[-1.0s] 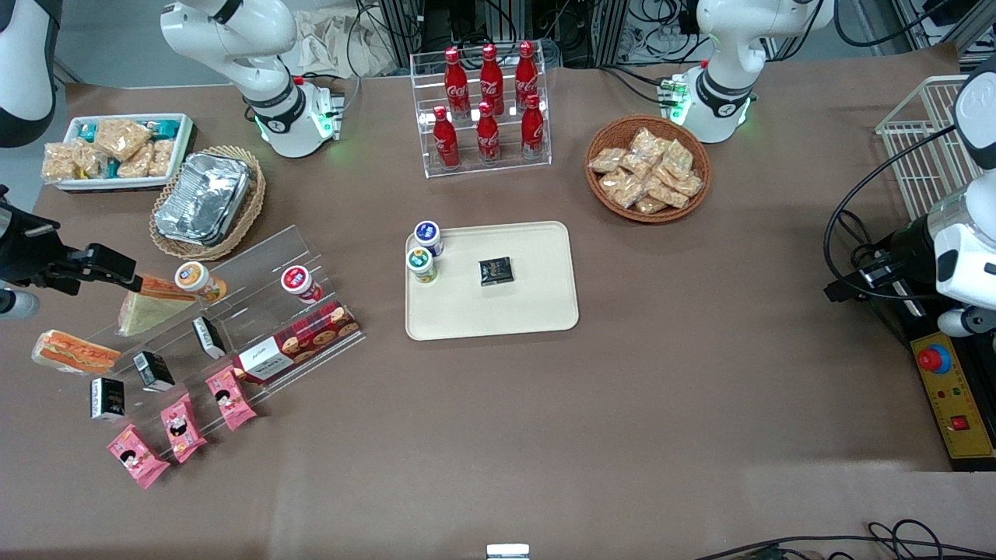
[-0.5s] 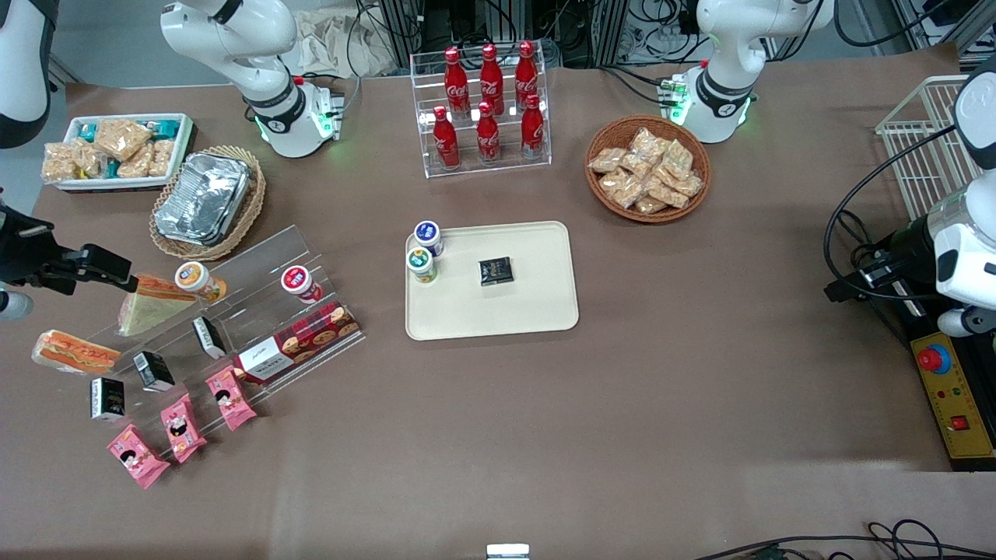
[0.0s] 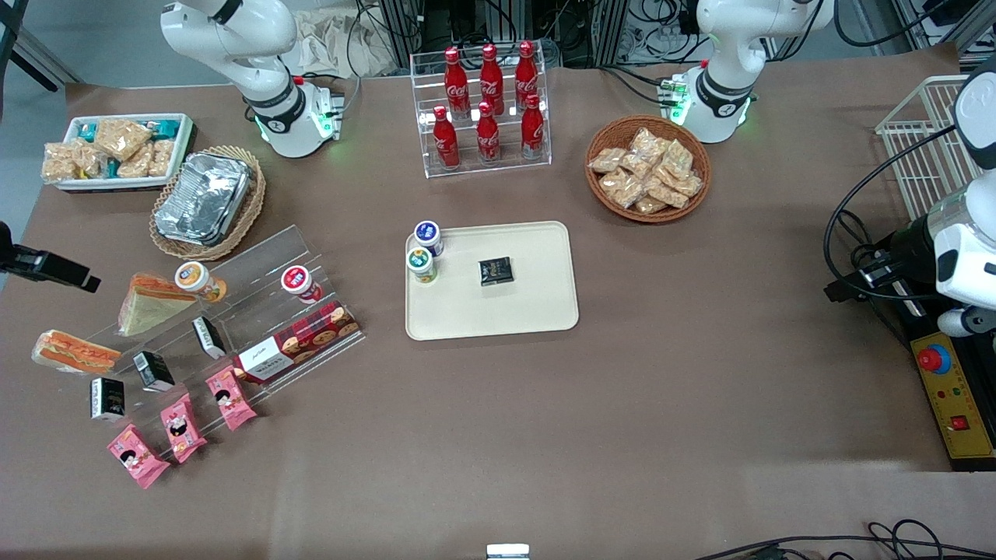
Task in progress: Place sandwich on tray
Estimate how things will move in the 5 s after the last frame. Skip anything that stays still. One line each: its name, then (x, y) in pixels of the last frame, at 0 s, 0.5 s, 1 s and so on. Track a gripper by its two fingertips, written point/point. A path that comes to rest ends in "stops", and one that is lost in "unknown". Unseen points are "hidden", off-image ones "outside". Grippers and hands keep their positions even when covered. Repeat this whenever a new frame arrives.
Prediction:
wrapped sandwich with orange filling: (75, 353) (75, 353) (75, 353) (75, 353) (75, 353) (75, 353) (75, 353) (77, 359) (70, 368) (89, 380) (169, 388)
gripper: (46, 277)/(97, 287) (23, 262)/(58, 294) outside outside outside (46, 326)/(10, 371) (65, 335)/(34, 380) (75, 347)/(59, 376) (71, 360)/(61, 379) (77, 375)/(71, 386) (167, 385)/(161, 396)

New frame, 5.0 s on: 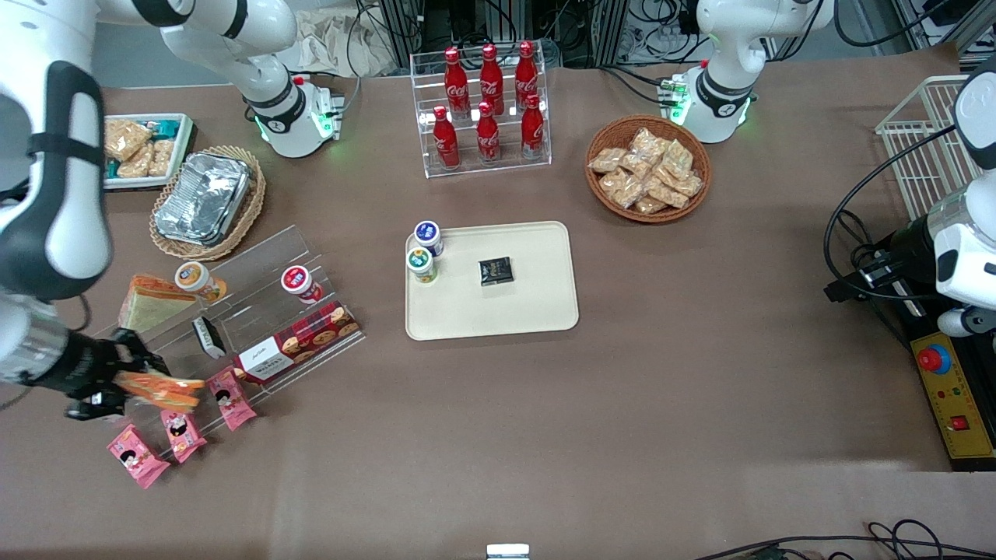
wrapped sandwich with orange filling: (159, 389) (279, 374) (373, 341) (446, 314) (477, 301) stops
gripper: (157, 385)/(151, 396) (279, 368)/(274, 378) (379, 334)/(375, 344) (454, 312)/(451, 320) (488, 297)/(486, 304) (488, 297)/(485, 311) (491, 284)/(482, 321) (470, 284)/(460, 325) (388, 260)/(398, 308) (301, 261)/(344, 292) (170, 286)/(229, 295)

